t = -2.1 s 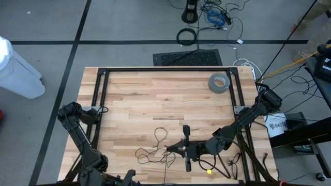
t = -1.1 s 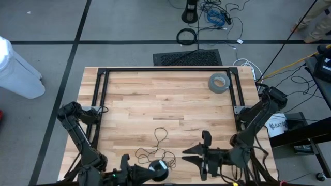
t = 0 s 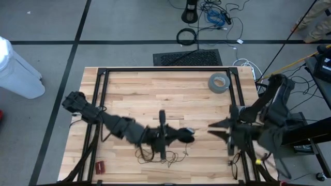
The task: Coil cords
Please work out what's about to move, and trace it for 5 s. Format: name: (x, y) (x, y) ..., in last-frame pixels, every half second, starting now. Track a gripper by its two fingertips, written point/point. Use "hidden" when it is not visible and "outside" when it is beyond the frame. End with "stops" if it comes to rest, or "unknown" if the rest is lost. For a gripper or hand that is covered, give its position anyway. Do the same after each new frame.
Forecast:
black wire spool: (186, 135) (189, 118) (186, 113) (176, 109) (163, 108) (159, 113) (158, 116) stops
robot's left gripper: (187, 134)/(187, 134) (192, 113)/(192, 113) (188, 108)/(188, 108) (180, 104)/(180, 105) (159, 102)/(159, 102) (158, 112)/(158, 112) stops
robot's right gripper: (208, 132)/(208, 128) (213, 118)/(213, 114) (212, 115)/(212, 111) (210, 116)/(210, 112) (195, 113)/(195, 109) (176, 108)/(176, 104) (168, 111)/(167, 102) (168, 111)/(166, 103) (168, 114)/(166, 106) (163, 114)/(162, 106) (163, 114)/(162, 108)

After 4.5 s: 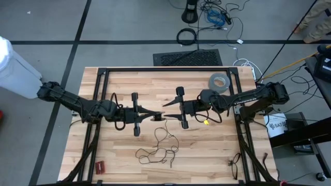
black wire spool: (158, 116) (159, 117) (160, 116) (162, 112) (168, 105) (171, 102) (171, 100) stops
robot's left gripper: (157, 113)/(157, 113) (159, 114)/(159, 114) (159, 114)/(159, 114) (157, 108)/(158, 114) (151, 106)/(154, 116) (156, 109)/(158, 119) (168, 109)/(169, 119) (176, 115)/(177, 125) (177, 113)/(179, 121) (177, 110)/(179, 118) (177, 109)/(179, 116)
robot's right gripper: (163, 114)/(162, 106) (163, 114)/(162, 108) (163, 112)/(163, 111) (163, 110)/(163, 110) (170, 101)/(170, 101) (175, 98)/(175, 98) (175, 95)/(175, 95) stops

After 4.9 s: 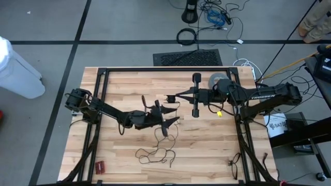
black wire spool: (171, 99) (171, 99) (171, 100) (171, 101) (171, 103) (171, 104) (171, 104) (170, 100) (168, 97) (164, 91) (163, 89)
robot's left gripper: (177, 110)/(179, 117) (177, 110)/(179, 118) (177, 113)/(178, 117) (170, 111)/(170, 111) (157, 103)/(157, 103) (152, 102)/(152, 102) (149, 101)/(149, 101) (149, 99)/(149, 99) (153, 98)/(153, 98) (161, 99)/(162, 99) (168, 98)/(168, 98)
robot's right gripper: (175, 95)/(175, 95) (175, 94)/(175, 94) (175, 95)/(175, 95) (175, 95)/(175, 95) (175, 98)/(175, 98) (175, 100)/(175, 100) (175, 102)/(175, 102) (173, 98)/(173, 98) (173, 94)/(173, 94) (168, 89)/(168, 89) (168, 86)/(168, 86)

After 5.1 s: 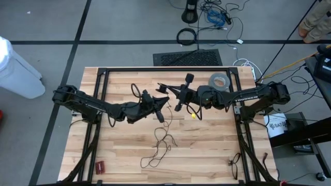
black wire spool: (163, 89) (164, 89) (168, 89) (173, 91) (177, 93) (178, 97) (178, 99) stops
robot's left gripper: (169, 98)/(169, 98) (167, 96)/(171, 101) (167, 100)/(172, 107) (169, 108)/(172, 117) (172, 111)/(175, 120) (176, 112)/(177, 122) (178, 118)/(179, 128) (178, 119)/(179, 127) (178, 118)/(178, 121) (178, 120)/(179, 122) (178, 117)/(179, 124)
robot's right gripper: (167, 86)/(167, 86) (168, 86)/(168, 86) (172, 87)/(172, 87) (181, 90)/(181, 90) (182, 90)/(182, 90) (182, 93)/(182, 93) (182, 96)/(182, 96) stops

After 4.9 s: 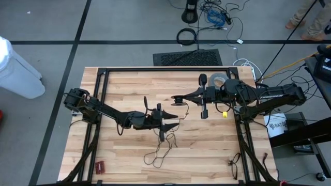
black wire spool: (178, 101) (178, 101) (178, 101) (178, 101) (178, 101) (179, 102) (179, 105) (180, 108) (180, 109) stops
thin black cord: (167, 138) (166, 138) (166, 139) (167, 139) (166, 139) (165, 137) (160, 134) (153, 128) (151, 127) stops
robot's left gripper: (178, 117)/(179, 124) (179, 120)/(179, 127) (181, 121)/(181, 128) (181, 121)/(182, 126) (181, 119)/(181, 120) (175, 113)/(175, 113) (158, 107)/(158, 107) (148, 105)/(148, 105) (145, 103)/(145, 103) (149, 106)/(149, 106) (152, 105)/(152, 105)
robot's right gripper: (182, 97)/(182, 97) (182, 97)/(182, 97) (182, 97)/(182, 97) (182, 97)/(182, 97) (182, 97)/(182, 97) (182, 99)/(182, 99) (182, 101)/(182, 101) (183, 104)/(183, 104) (183, 106)/(183, 106) (182, 105)/(182, 105) (183, 108)/(183, 108)

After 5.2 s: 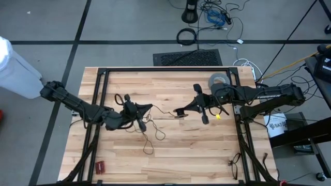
black wire spool: (180, 113) (179, 112) (176, 106) (171, 100) (167, 97) (167, 96) (168, 97) (171, 99) (174, 103) (174, 110) (174, 111)
thin black cord: (150, 127) (151, 126) (153, 125) (154, 125) (155, 125) (157, 126) (158, 126) (158, 127) (157, 126) (152, 121) (152, 112)
robot's left gripper: (152, 104)/(152, 105) (158, 104)/(158, 104) (159, 103)/(159, 103) (164, 103)/(164, 103) (172, 109)/(172, 110) (176, 111)/(176, 111) (178, 111)/(178, 111) (178, 116)/(178, 116) (164, 116)/(164, 116) (155, 101)/(155, 101) (159, 98)/(159, 98)
robot's right gripper: (183, 109)/(183, 109) (181, 109)/(181, 109) (179, 104)/(179, 104) (174, 97)/(174, 97) (168, 96)/(168, 96) (171, 94)/(171, 94) (172, 95)/(172, 95) (173, 96)/(173, 96) (178, 99)/(178, 99) (177, 107)/(177, 107) (176, 108)/(176, 108)

